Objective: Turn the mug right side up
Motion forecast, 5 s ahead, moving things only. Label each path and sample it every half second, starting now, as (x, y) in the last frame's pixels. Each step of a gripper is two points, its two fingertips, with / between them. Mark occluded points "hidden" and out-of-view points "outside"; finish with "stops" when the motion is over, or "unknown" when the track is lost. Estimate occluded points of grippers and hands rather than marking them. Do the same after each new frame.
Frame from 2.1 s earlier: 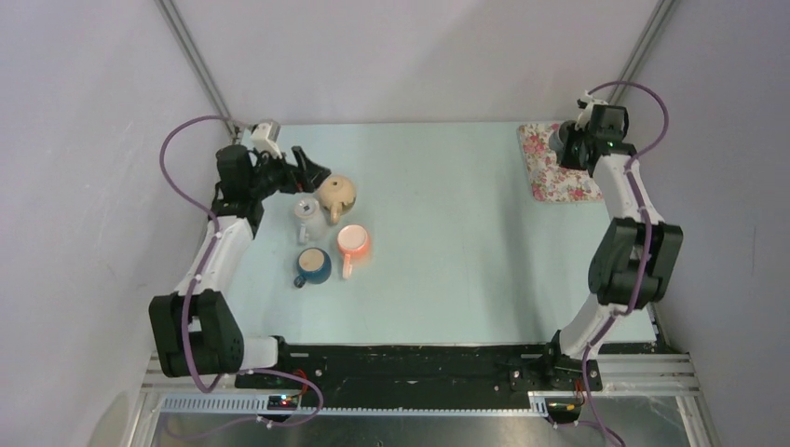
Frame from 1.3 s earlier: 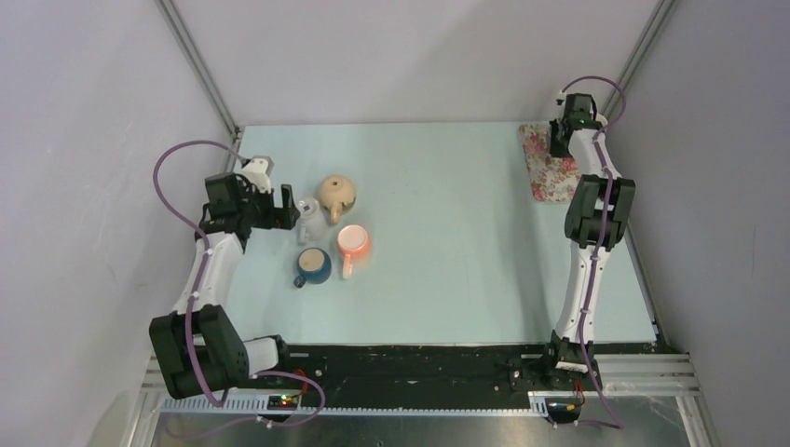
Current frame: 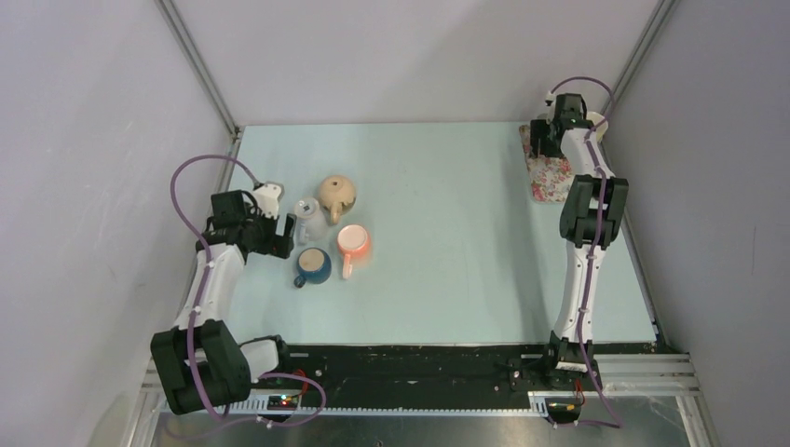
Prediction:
dark blue mug: (312, 265) (312, 265) (312, 265) (312, 264) (314, 230) (316, 196) (375, 140) (396, 141) (403, 145) (407, 147) (412, 148)
robot's left gripper: (259, 236)/(292, 245) (273, 237)/(301, 254) (302, 251)/(323, 273) (306, 256)/(326, 278) (305, 256)/(324, 276) (301, 183)/(326, 204) (374, 137)/(388, 137) (401, 137)/(400, 129) (411, 146)/(409, 141) (417, 149)/(417, 146) (416, 150)/(417, 146)
robot's right gripper: (535, 156)/(560, 156) (531, 142)/(561, 142) (512, 174)/(540, 174) (503, 171)/(531, 170) (501, 171)/(529, 169) (477, 158)/(499, 154) (451, 162)/(458, 159) (417, 166)/(418, 172) (414, 162)/(411, 168) (411, 167)/(410, 172) (408, 174)/(408, 175)

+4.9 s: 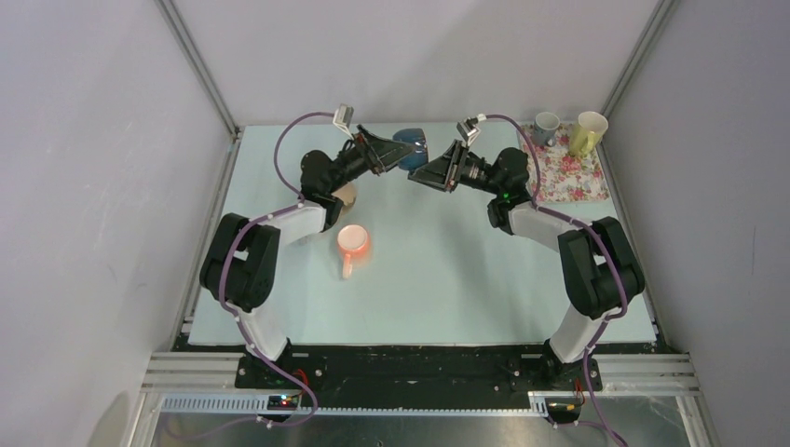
dark blue mug: (410, 148) (420, 149) (508, 142) (573, 152) (587, 170) (590, 168) (590, 166) (589, 162) (587, 159) (584, 156) hidden
robot's left gripper: (416, 150)/(417, 146) (417, 152)/(418, 148) (369, 129)/(374, 126) (307, 159)/(331, 163) (291, 192)/(319, 198) (292, 195)/(319, 202) stops
robot's right gripper: (408, 174)/(408, 175) (420, 174)/(420, 175) (484, 158)/(486, 158) (570, 175)/(574, 176) (586, 190)/(589, 191) (590, 187)/(594, 187) (589, 185)/(592, 185) (588, 178)/(592, 178) (587, 175)/(591, 175) (586, 171)/(590, 171) (576, 182)/(593, 180)

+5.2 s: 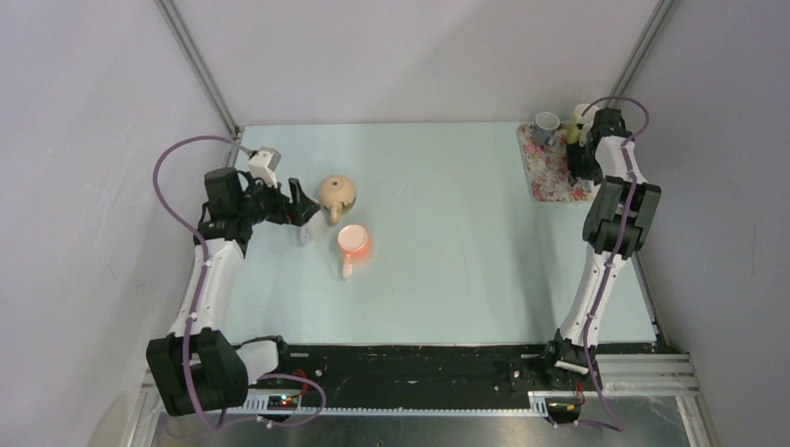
white footed mug: (312, 220) (312, 220) (313, 220) (316, 220) (318, 221) (318, 221) (318, 220) (314, 209) (343, 164) (392, 129) (409, 137)
robot's left gripper: (290, 199)/(318, 205) (275, 205)/(306, 212) (281, 204)/(311, 211) (291, 199)/(320, 208) (293, 197)/(323, 206) (302, 199)/(332, 209) (302, 205)/(331, 215) (304, 209)/(325, 215) (306, 134)/(329, 141) (392, 137)/(399, 131) (393, 126)/(391, 121)
robot's right gripper: (573, 185)/(595, 184) (541, 166)/(569, 161) (503, 181)/(529, 173) (501, 190)/(527, 182) (501, 192)/(526, 184) (501, 194)/(526, 187) (500, 195)/(525, 187) (498, 194)/(522, 186) (462, 164)/(481, 156) (442, 152)/(446, 153) (419, 173)/(419, 175)

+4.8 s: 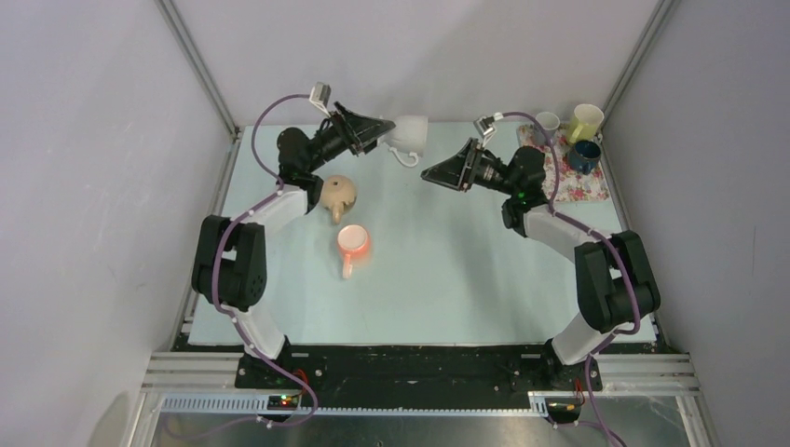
white footed mug: (407, 135) (413, 142) (422, 145) (447, 141) (491, 133) (554, 140) (578, 172) (587, 174) stops
robot's left gripper: (394, 129)/(394, 122) (402, 137)/(400, 132) (411, 144)/(409, 140) (415, 148)/(415, 145) (406, 147)/(407, 144) (340, 132)/(351, 132) (300, 171)/(327, 178) (296, 191)/(324, 199) stops
robot's right gripper: (422, 172)/(424, 175) (419, 168)/(418, 170) (417, 171)/(416, 174) (422, 173)/(422, 174) (458, 161)/(459, 162) (543, 168)/(546, 168) (574, 197)/(578, 198) (585, 196)/(588, 197) (587, 196)/(591, 196) (587, 196)/(591, 196) (586, 190)/(608, 195)

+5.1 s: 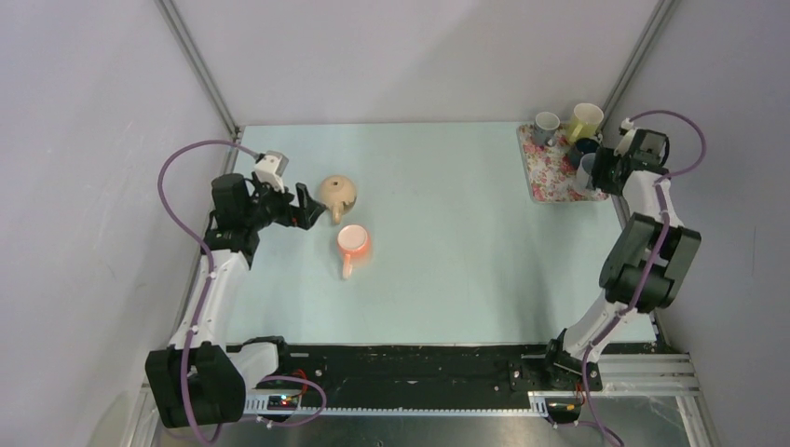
orange mug: (354, 245) (354, 245) (354, 245) (354, 245) (355, 244) (362, 239) (382, 215) (399, 177) (404, 151) (413, 141) (424, 151)
robot's left gripper: (296, 196)/(324, 206) (327, 215)/(355, 231) (338, 226)/(366, 242) (341, 234)/(368, 250) (341, 241)/(367, 257) (348, 238)/(371, 253) (367, 208)/(389, 223) (405, 167)/(421, 177) (401, 152)/(409, 145) (414, 147)/(413, 144) (427, 158)/(426, 157)
robot's right gripper: (588, 184)/(611, 189) (537, 164)/(563, 163) (529, 183)/(553, 183) (528, 185)/(552, 184) (526, 187)/(550, 186) (524, 186)/(548, 184) (516, 183)/(539, 180) (470, 161)/(483, 158) (445, 172)/(449, 173) (434, 174)/(434, 176) (425, 179)/(423, 183)

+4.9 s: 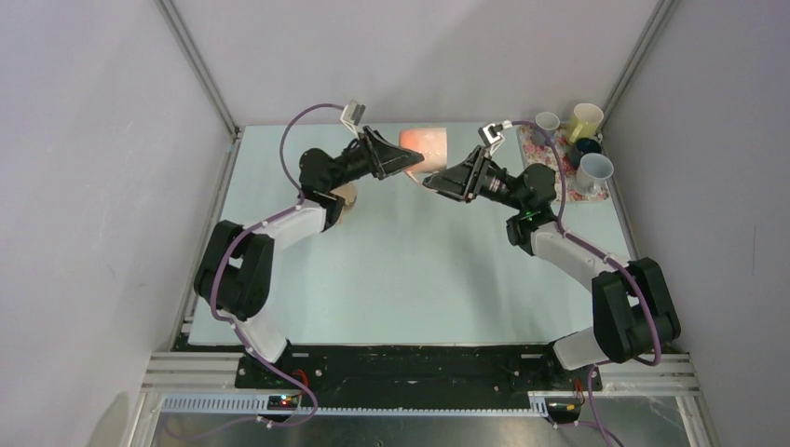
orange mug: (423, 151) (428, 151) (432, 152) (433, 153) (433, 155) (433, 157) (434, 160) (443, 160) (479, 144) (510, 134) (531, 132)
robot's left gripper: (425, 156)/(424, 155) (432, 159)/(431, 160) (433, 158)/(433, 161) (434, 159)/(434, 162) (435, 160)/(435, 164) (439, 169)/(439, 170) (439, 170)/(440, 171) (439, 172)/(442, 174) (411, 163)/(424, 168) (316, 138)/(342, 150) (293, 202)/(322, 217)
robot's right gripper: (424, 179)/(423, 182) (425, 181)/(424, 183) (428, 181)/(428, 182) (430, 183)/(430, 184) (430, 185)/(430, 186) (432, 188)/(432, 188) (433, 191)/(433, 191) (443, 190)/(444, 191) (474, 173)/(474, 173) (507, 160)/(508, 160) (513, 161)/(515, 161)

